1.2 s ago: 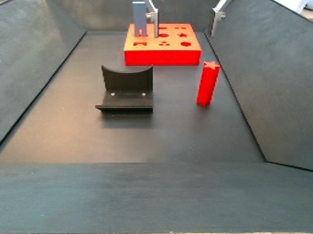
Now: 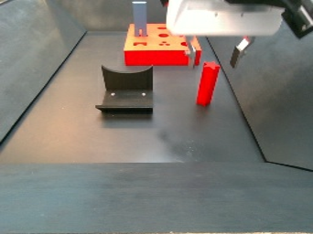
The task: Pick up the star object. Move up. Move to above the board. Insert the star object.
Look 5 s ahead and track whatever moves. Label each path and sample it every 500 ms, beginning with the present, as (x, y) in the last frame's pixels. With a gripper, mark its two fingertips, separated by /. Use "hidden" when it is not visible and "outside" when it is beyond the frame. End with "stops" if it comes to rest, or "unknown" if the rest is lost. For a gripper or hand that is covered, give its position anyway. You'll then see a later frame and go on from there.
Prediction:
red star-shaped peg: (208, 84) (209, 84) (211, 83) (213, 82) (215, 68) (218, 51) (221, 33) (217, 16) (212, 4) (201, 0) hidden
gripper: (193, 67)/(230, 66) (193, 80)/(228, 79) (204, 79)/(220, 78) (205, 77)/(221, 76) (206, 70)/(222, 70) (210, 52)/(228, 51) (210, 26)/(231, 25) outside outside outside outside

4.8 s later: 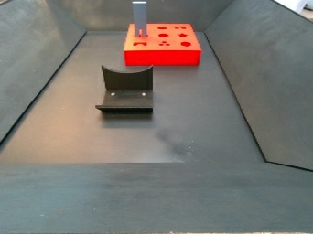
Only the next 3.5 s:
red star-shaped peg: hidden hidden hidden hidden (183, 8) (184, 17) (185, 20) (184, 22)
gripper: outside outside outside outside outside (178, 13)/(189, 12) (181, 15)/(191, 12) (180, 19)/(189, 16)

